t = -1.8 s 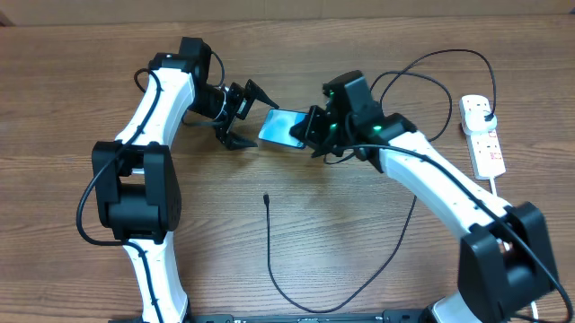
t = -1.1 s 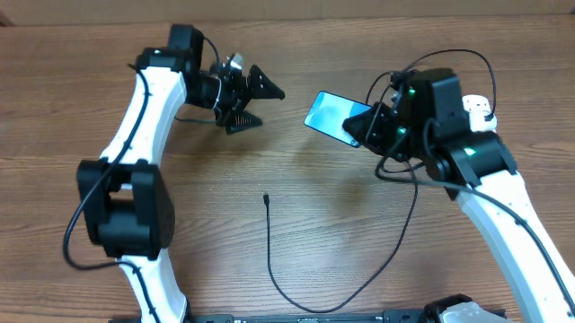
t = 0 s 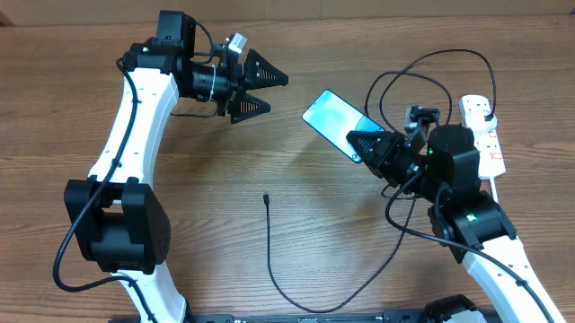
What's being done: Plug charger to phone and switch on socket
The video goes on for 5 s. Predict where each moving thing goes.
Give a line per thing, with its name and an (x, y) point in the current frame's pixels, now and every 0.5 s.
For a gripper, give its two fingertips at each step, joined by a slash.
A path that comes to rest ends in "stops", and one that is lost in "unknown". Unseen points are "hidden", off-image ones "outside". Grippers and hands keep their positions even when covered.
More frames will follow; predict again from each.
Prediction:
blue-screen Galaxy smartphone: (343, 127) (351, 123) (348, 119) (339, 109) (330, 99) (320, 88) (312, 75) (318, 70) (321, 68) stops
robot's left gripper: (270, 107)/(286, 78) (270, 104)/(286, 77) (271, 104)/(288, 78) (276, 101)/(292, 75) (278, 88)/(293, 60) (282, 77)/(295, 47) (297, 65)/(307, 41) (308, 66)/(317, 48) (313, 64)/(319, 52) (314, 62)/(318, 54) (315, 60)/(317, 56)
robot's right gripper: (352, 137)/(352, 137) (360, 134)/(360, 134) (356, 132)/(356, 132) (361, 118)/(361, 118) (348, 99)/(348, 99) (325, 94)/(325, 94) (316, 88)/(316, 88) (319, 86)/(319, 86) stops

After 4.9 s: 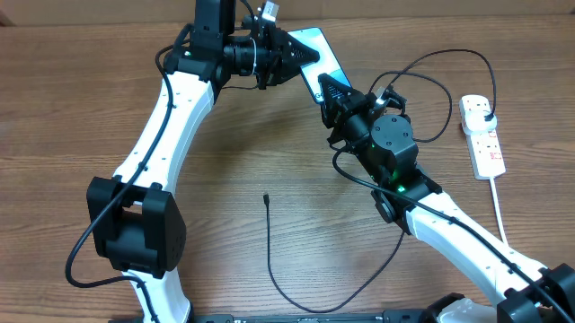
blue-screen Galaxy smartphone: (320, 66) (319, 66) (320, 66) (315, 73) (289, 80) (267, 84) (256, 92) (251, 105) (251, 123) (248, 132) (240, 135)
robot's left gripper: (314, 61)/(317, 56) (315, 59)/(316, 57) (317, 59)/(318, 58) (315, 68)/(315, 67) (285, 74)/(285, 74) (265, 73)/(265, 73) (250, 85)/(250, 85) (250, 96)/(250, 96) (250, 112)/(250, 112) (252, 134)/(252, 134) (237, 125)/(237, 125)
robot's right gripper: (321, 82)/(321, 82) (321, 82)/(321, 82) (318, 82)/(316, 89) (315, 82)/(311, 100) (314, 94)/(313, 115) (309, 108)/(318, 131) (307, 135)/(328, 158) (312, 171)/(343, 188) (318, 172)/(352, 190) (318, 173)/(352, 190) (306, 173)/(333, 182)

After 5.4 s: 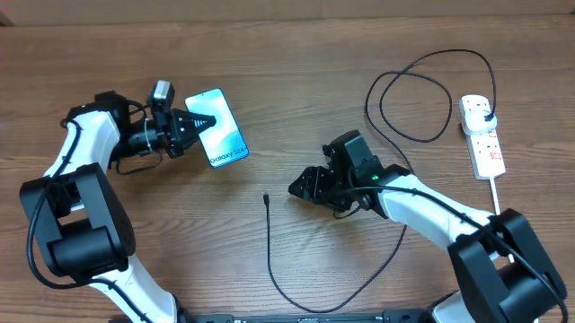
blue-screen Galaxy smartphone: (217, 128) (203, 126) (203, 126) (203, 126) (209, 127) (217, 129) (223, 127) (224, 122) (225, 121) (229, 121) (234, 121)
black charger cable plug: (266, 199) (266, 199) (263, 200) (259, 200) (257, 190) (255, 178) (251, 171) (249, 167) stops
robot's left gripper: (214, 120)/(214, 120) (201, 118)/(201, 118) (201, 118)/(201, 118) (201, 118)/(201, 118) (201, 119)/(201, 119) (206, 121)/(206, 121) (223, 118)/(223, 117) (222, 114)/(222, 114) (221, 112)/(221, 112) (221, 112)/(221, 111) (232, 113)/(232, 113)
robot's right gripper: (292, 191)/(313, 198) (269, 202)/(287, 206) (261, 208)/(275, 211) (256, 209)/(266, 213) (258, 206)/(258, 206) (261, 183)/(261, 183) (256, 188)/(256, 188) (253, 183)/(253, 183) (249, 172)/(249, 172) (250, 182)/(250, 182) (250, 181)/(250, 181)

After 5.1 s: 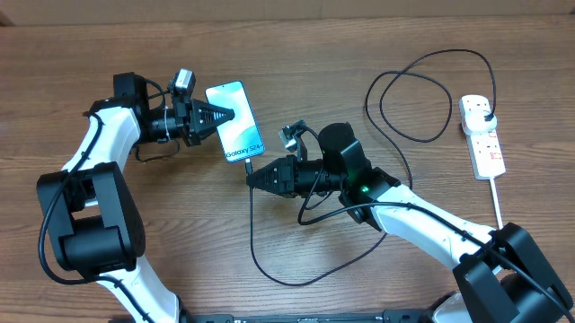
black charger cable plug: (249, 166) (250, 166) (251, 165) (252, 165) (252, 165) (252, 165) (252, 165) (252, 165) (251, 166) (251, 167) (265, 162)

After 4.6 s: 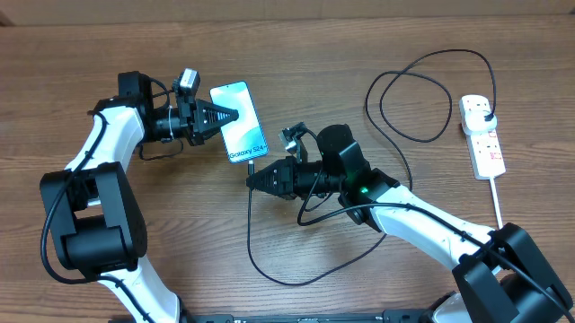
blue-screen Galaxy smartphone: (239, 122) (239, 122) (249, 115) (258, 108) (268, 101) (268, 101) stops
black charger cable plug: (251, 167) (269, 161) (272, 158) (275, 155) (278, 152) stops
robot's left gripper: (237, 114)/(237, 114) (237, 114)/(237, 114) (241, 115)/(241, 115) (266, 93)/(266, 92) (266, 93)/(266, 92) (266, 92)/(266, 92) stops
robot's right gripper: (250, 182)/(250, 182) (269, 176)/(269, 176) (278, 188)/(278, 188) (269, 178)/(269, 178) (278, 167)/(278, 167) stops

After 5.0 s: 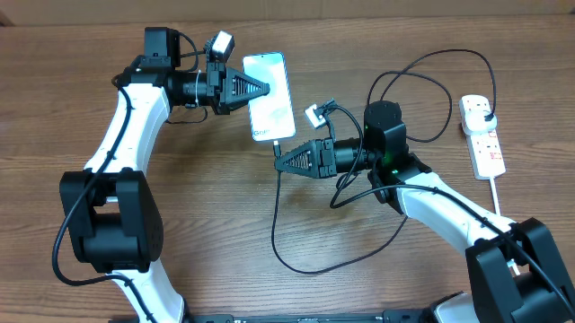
robot's right gripper: (278, 164)/(278, 164) (278, 163)/(278, 163) (277, 163)/(277, 163) (277, 162)/(277, 162) (278, 162)/(278, 162) (278, 161)/(278, 161) (281, 159)/(281, 159) (281, 158)/(281, 158) (281, 157)/(281, 157) (281, 158)/(281, 158) (285, 149)/(287, 150)

